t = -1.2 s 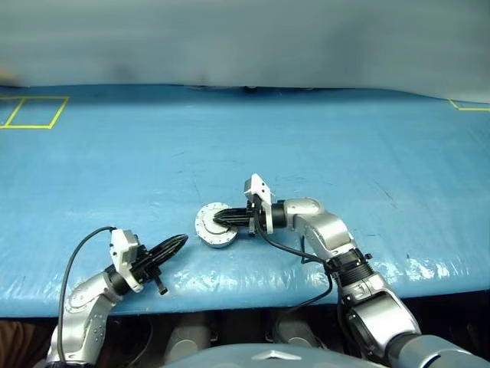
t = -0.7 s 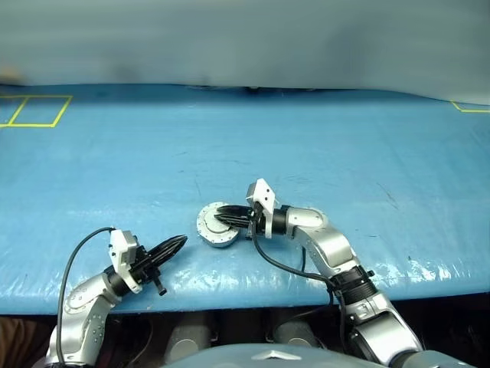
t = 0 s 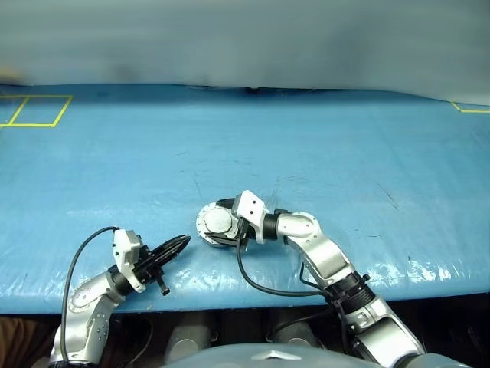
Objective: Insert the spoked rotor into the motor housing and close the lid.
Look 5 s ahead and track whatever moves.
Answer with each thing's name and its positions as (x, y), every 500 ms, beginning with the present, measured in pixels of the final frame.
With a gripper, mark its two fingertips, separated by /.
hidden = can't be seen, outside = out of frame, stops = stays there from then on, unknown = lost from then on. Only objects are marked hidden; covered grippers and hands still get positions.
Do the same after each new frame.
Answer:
round silver motor lid: (217, 222) (219, 222) (219, 221) (220, 221) (221, 221) (222, 221) (221, 220) (219, 221) (219, 216) (227, 192) (218, 180)
silver motor housing: (219, 227) (220, 226) (220, 226) (221, 226) (221, 225) (223, 226) (221, 225) (220, 224) (220, 218) (227, 194) (218, 182)
left gripper: (189, 235)/(191, 238) (189, 236)/(191, 238) (193, 233)/(194, 235) (199, 227)/(200, 229) (204, 221)/(206, 223) (204, 224)/(205, 226) (204, 226)/(205, 228) (203, 226)/(204, 228) (186, 206)/(187, 207) (198, 208)/(189, 208) (209, 198)/(195, 199)
right gripper: (204, 234)/(216, 202) (207, 230)/(216, 205) (207, 230)/(216, 205) (208, 230)/(217, 204) (209, 230)/(218, 204) (214, 231)/(228, 203) (227, 226)/(241, 212) (230, 224)/(237, 227) (231, 219)/(237, 222) (242, 196)/(247, 200) (236, 184)/(240, 189)

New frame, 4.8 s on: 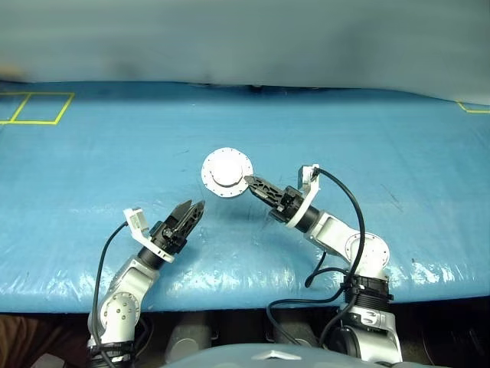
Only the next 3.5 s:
round silver motor lid: (227, 173) (207, 189) (207, 192) (194, 188) (181, 184) (179, 168) (180, 160) (182, 160)
silver motor housing: (227, 174) (208, 190) (207, 192) (194, 189) (181, 185) (178, 171) (180, 164) (183, 165)
left gripper: (204, 201)/(191, 200) (214, 195)/(200, 198) (211, 185)/(204, 190) (197, 181)/(192, 187) (184, 176)/(180, 183) (181, 159)/(175, 166) (183, 150)/(171, 155) (192, 159)/(166, 154)
right gripper: (244, 177)/(248, 182) (227, 192)/(231, 197) (226, 194)/(230, 199) (237, 184)/(241, 191) (247, 174)/(252, 183) (239, 204)/(247, 198) (232, 222)/(243, 207) (245, 204)/(259, 191)

